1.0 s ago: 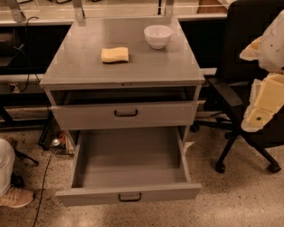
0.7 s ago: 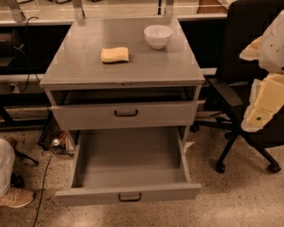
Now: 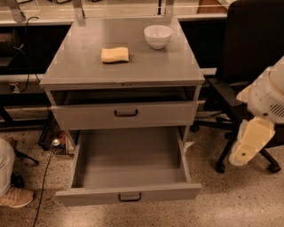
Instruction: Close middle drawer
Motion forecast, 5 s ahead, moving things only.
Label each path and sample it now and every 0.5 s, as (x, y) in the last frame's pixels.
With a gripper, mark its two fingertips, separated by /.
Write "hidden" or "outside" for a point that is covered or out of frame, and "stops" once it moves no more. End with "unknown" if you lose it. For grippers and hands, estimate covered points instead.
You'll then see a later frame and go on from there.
robot gripper: (237, 164)/(232, 159) (226, 180)/(221, 175) (223, 185)/(218, 181) (215, 197)/(210, 192) (199, 221)/(195, 216) (189, 225)/(186, 222) (185, 225)/(183, 220) (184, 221)/(182, 217) (183, 218)/(180, 213) (176, 213)/(173, 209) (168, 205)/(166, 201)

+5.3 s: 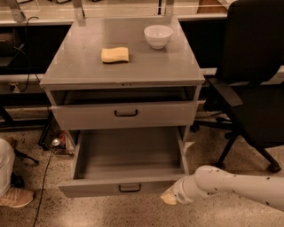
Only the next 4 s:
gray drawer with black handle: (129, 159) (129, 157) (130, 151) (129, 144) (129, 138) (129, 135) (129, 131) (129, 129) (129, 128)
robot gripper: (164, 200)/(161, 196) (163, 198)/(160, 194) (160, 191)/(158, 187) (155, 180)/(153, 177) (151, 171)/(149, 167) (148, 162)/(146, 159) (147, 156)/(146, 152) (148, 152)/(146, 148) (148, 150)/(146, 147)

